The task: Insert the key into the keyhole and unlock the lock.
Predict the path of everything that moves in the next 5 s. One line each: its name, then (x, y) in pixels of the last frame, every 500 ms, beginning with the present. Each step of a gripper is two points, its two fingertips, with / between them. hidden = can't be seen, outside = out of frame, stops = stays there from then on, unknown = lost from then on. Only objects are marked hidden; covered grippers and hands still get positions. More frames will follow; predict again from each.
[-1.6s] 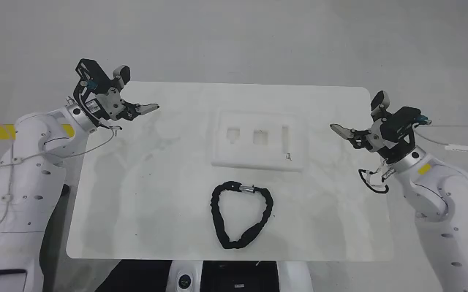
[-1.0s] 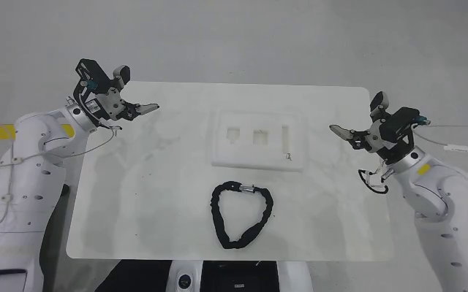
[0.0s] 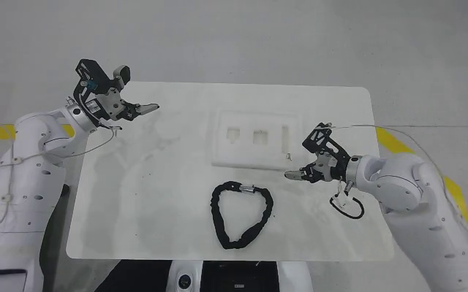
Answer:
robot's right gripper: (284, 178)/(309, 146) (276, 179)/(300, 150) (275, 180)/(299, 151) (270, 175)/(297, 152) (272, 168)/(290, 155) (279, 161)/(290, 154) (284, 159)/(288, 156) (288, 156)/(289, 156) (298, 151)/(298, 151) (294, 149)/(295, 149) (293, 156)/(293, 155)

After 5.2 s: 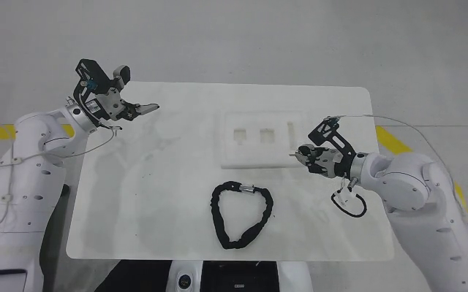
robot's left gripper: (128, 69)/(159, 109) (128, 69)/(159, 109) (173, 105)/(187, 153) (217, 131)/(217, 181) (233, 153)/(225, 202) (234, 155)/(226, 204) (237, 166)/(227, 213) (247, 175)/(232, 219) (248, 174)/(235, 213) (244, 177)/(237, 204) (244, 179)/(239, 199)

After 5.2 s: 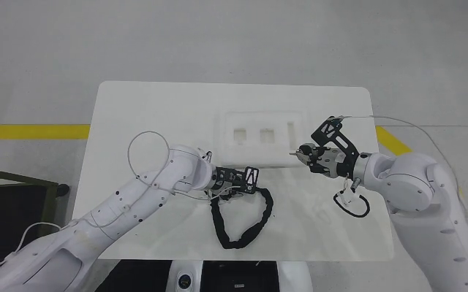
small metal key: (296, 154) (296, 154) (296, 154) (294, 155) (286, 161) (274, 165) (261, 167) (248, 170) (244, 171) (243, 172) (240, 170)
black chain lock: (241, 214) (242, 215) (241, 217) (239, 217) (232, 211) (229, 206) (229, 203) (229, 199) stops
robot's left gripper: (245, 179)/(241, 198) (244, 185)/(243, 191) (245, 186)/(244, 192) (245, 186)/(244, 192) (237, 180)/(238, 186) (225, 173)/(225, 180) (227, 167)/(227, 174) stops
robot's right gripper: (296, 155)/(296, 154) (296, 155)/(296, 154) (296, 155)/(296, 154) (296, 155)/(296, 154) (288, 159)/(289, 159) (271, 174)/(271, 174) (250, 182)/(250, 181) (243, 175)/(243, 174) (245, 170)/(245, 169) (242, 175)/(242, 174) (240, 170)/(240, 170)

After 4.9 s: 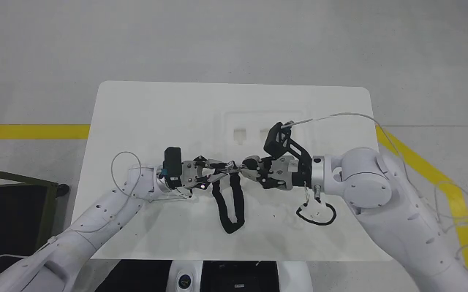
robot's right gripper: (240, 171)/(240, 171) (239, 169)/(239, 168) (238, 168)/(238, 168) (232, 172)/(233, 171) (228, 174)/(231, 167) (228, 174)/(236, 160) (247, 159)/(251, 151) (256, 157)/(256, 157) (247, 160)/(247, 159) stops

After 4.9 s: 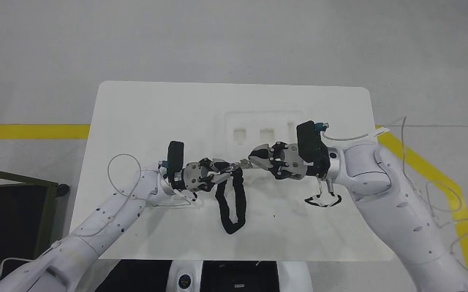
robot's right gripper: (247, 159)/(247, 159) (243, 162)/(243, 161) (240, 162)/(240, 161) (256, 153)/(256, 152) (257, 165)/(257, 165) (254, 165)/(254, 164) (260, 165)/(260, 165) (267, 171)/(267, 169) (262, 175)/(263, 170) (255, 175)/(256, 173) (254, 172)/(254, 172)

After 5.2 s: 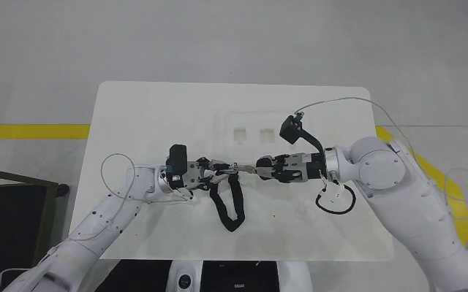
small metal key: (247, 169) (247, 168) (245, 169) (243, 171) (241, 171) (240, 171) (240, 170) (240, 169) (239, 171) (239, 173) (238, 175)
robot's left gripper: (230, 167)/(231, 173) (232, 168)/(233, 175) (234, 170)/(235, 176) (237, 172)/(237, 179) stops
robot's right gripper: (254, 172)/(254, 171) (252, 170)/(252, 169) (247, 172)/(247, 171) (244, 173)/(244, 172) (241, 174)/(242, 174) (240, 176)/(246, 162) (242, 164)/(243, 163) (237, 170)/(237, 170) (234, 163)/(234, 163) (231, 163)/(231, 163) (243, 166)/(244, 161)

